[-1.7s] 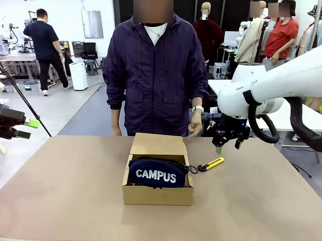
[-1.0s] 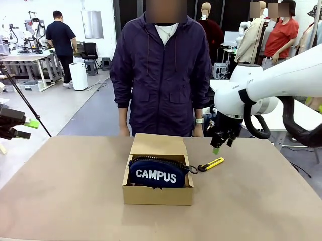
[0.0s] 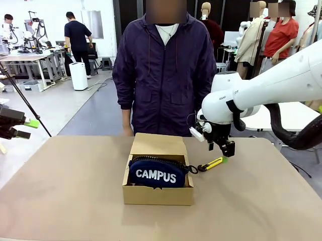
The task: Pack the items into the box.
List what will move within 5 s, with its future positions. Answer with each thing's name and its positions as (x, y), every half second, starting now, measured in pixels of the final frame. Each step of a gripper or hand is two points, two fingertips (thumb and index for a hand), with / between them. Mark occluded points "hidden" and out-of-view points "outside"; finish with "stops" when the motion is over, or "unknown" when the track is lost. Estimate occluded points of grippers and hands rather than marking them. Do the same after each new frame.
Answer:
yellow utility knife: (211, 164) (211, 164) (211, 164) (211, 164) (211, 164) (212, 165) (217, 162) (225, 158) (234, 153) (214, 152) (179, 156)
robot's right gripper: (211, 150)/(224, 162) (212, 153)/(224, 165) (209, 158)/(220, 170) (208, 160)/(218, 171) (210, 163)/(216, 169) (211, 164)/(214, 168) (215, 160)/(218, 163) (235, 150)/(238, 152) (237, 153)/(240, 156) (219, 149)/(221, 152) (174, 152)/(174, 156)

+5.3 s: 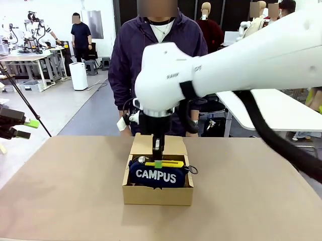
hand on the left: (131, 139)/(128, 144) (131, 139)/(128, 144) (131, 139)/(128, 144) (131, 139)/(128, 145) (132, 139)/(129, 145) (133, 139)/(130, 145) (133, 139)/(130, 145) (134, 139)/(131, 145) (143, 130)/(140, 133) outside outside
hand on the right: (186, 139)/(190, 144) (187, 139)/(190, 144) (188, 139)/(191, 144) (188, 139)/(192, 145) (188, 139)/(192, 145) (188, 139)/(191, 145) (187, 139)/(191, 145) (188, 139)/(192, 145) (189, 130)/(191, 135) outside outside
robot's right gripper: (159, 162)/(158, 167) (155, 171)/(153, 176) (157, 170)/(155, 176) (157, 165)/(153, 178) (160, 160)/(156, 175) (200, 146)/(197, 149) (265, 159)/(268, 144) (271, 160)/(277, 141) (272, 162)/(277, 144) stops

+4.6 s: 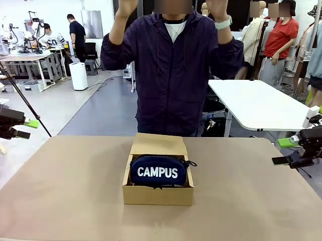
hand on the left: outside outside outside (151, 129)/(143, 142) (147, 120)/(143, 126) (136, 129)/(133, 133) (132, 139)/(129, 144) (133, 139)/(130, 145) stops
hand on the right: outside outside outside (158, 133)/(166, 142) (161, 121)/(166, 127) (179, 129)/(182, 133) (187, 139)/(191, 145) (191, 139)/(194, 145) stops
robot's left gripper: (37, 126)/(29, 135) (37, 126)/(29, 135) (37, 126)/(29, 135) (51, 124)/(40, 133) (88, 140)/(74, 148) (91, 141)/(78, 149) (110, 137)/(102, 152) (125, 137)/(120, 154) (137, 134)/(134, 152) (139, 134)/(136, 152) (142, 128)/(140, 145)
robot's right gripper: (273, 162)/(278, 144) (273, 162)/(278, 144) (273, 162)/(278, 144) (259, 159)/(255, 142) (224, 162)/(210, 149) (222, 162)/(208, 149) (208, 150)/(199, 134) (190, 153)/(184, 135) (181, 152)/(178, 134) (178, 150)/(176, 132) (178, 145)/(176, 127)

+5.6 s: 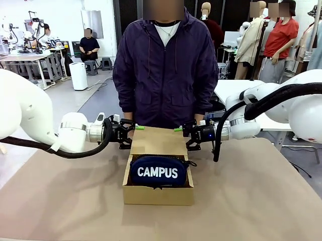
cardboard box with hinged lid: (158, 166) (158, 165) (158, 162) (158, 158) (158, 157) (158, 157) (158, 159) (158, 163) (158, 169) (158, 171) (158, 176)
robot's left gripper: (144, 129)/(143, 142) (144, 132)/(143, 144) (144, 133)/(143, 140) (139, 122)/(138, 128) (142, 133)/(141, 139) (142, 134)/(141, 140) (144, 131)/(143, 135) (147, 133)/(147, 133) (142, 146)/(144, 143) (136, 150)/(140, 144) (110, 160)/(117, 150)
robot's right gripper: (178, 145)/(175, 130) (177, 144)/(174, 131) (176, 140)/(174, 132) (178, 138)/(176, 131) (179, 134)/(177, 129) (180, 134)/(178, 129) (179, 132)/(177, 128) (180, 130)/(178, 130) (179, 137)/(176, 140) (185, 142)/(184, 149) (209, 140)/(209, 148)

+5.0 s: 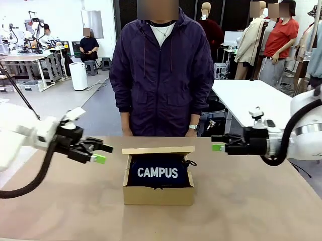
hand on the left: (133, 139)/(130, 145) (133, 139)/(130, 145) (133, 139)/(130, 145) (134, 139)/(131, 145) (134, 139)/(131, 145) (134, 139)/(131, 145) (134, 139)/(131, 145) (135, 139)/(132, 145) (137, 137)/(133, 143) (133, 137)/(130, 143) (136, 157)/(122, 168)
hand on the right: (185, 139)/(189, 145) (185, 139)/(189, 145) (186, 139)/(189, 145) (186, 139)/(190, 145) (186, 139)/(190, 145) (187, 139)/(190, 145) (186, 139)/(189, 145) (182, 139)/(186, 144) (178, 137)/(183, 143) (187, 142)/(195, 154) (184, 155)/(195, 167)
robot's left gripper: (110, 160)/(117, 150) (114, 128)/(114, 120) (143, 138)/(143, 131) (147, 159)/(150, 153) (146, 170)/(150, 165) (147, 170)/(151, 167) (142, 148)/(148, 143) (118, 129)/(125, 137) (65, 128)/(67, 148) (58, 125)/(60, 145) (60, 126)/(62, 146)
robot's right gripper: (209, 140)/(209, 148) (201, 124)/(197, 127) (175, 128)/(170, 132) (169, 150)/(165, 160) (172, 162)/(167, 174) (171, 163)/(166, 174) (179, 145)/(174, 150) (206, 141)/(204, 132) (255, 146)/(263, 127) (263, 152)/(270, 133) (261, 151)/(269, 133)

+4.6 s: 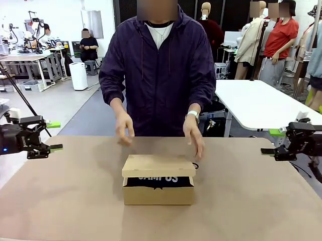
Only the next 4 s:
hand on the left: (132, 137)/(129, 143) (137, 162)/(121, 174) (139, 176)/(132, 185) (137, 178)/(132, 185) (135, 181)/(131, 186) (137, 181)/(133, 185) (150, 169)/(142, 180) (151, 144)/(145, 154) (149, 116)/(149, 120)
hand on the right: (190, 143)/(198, 156) (182, 158)/(195, 169) (184, 176)/(189, 184) (184, 178)/(191, 184) (184, 180)/(192, 185) (178, 179)/(189, 185) (163, 166)/(174, 179) (163, 146)/(168, 155) (160, 121)/(162, 125)

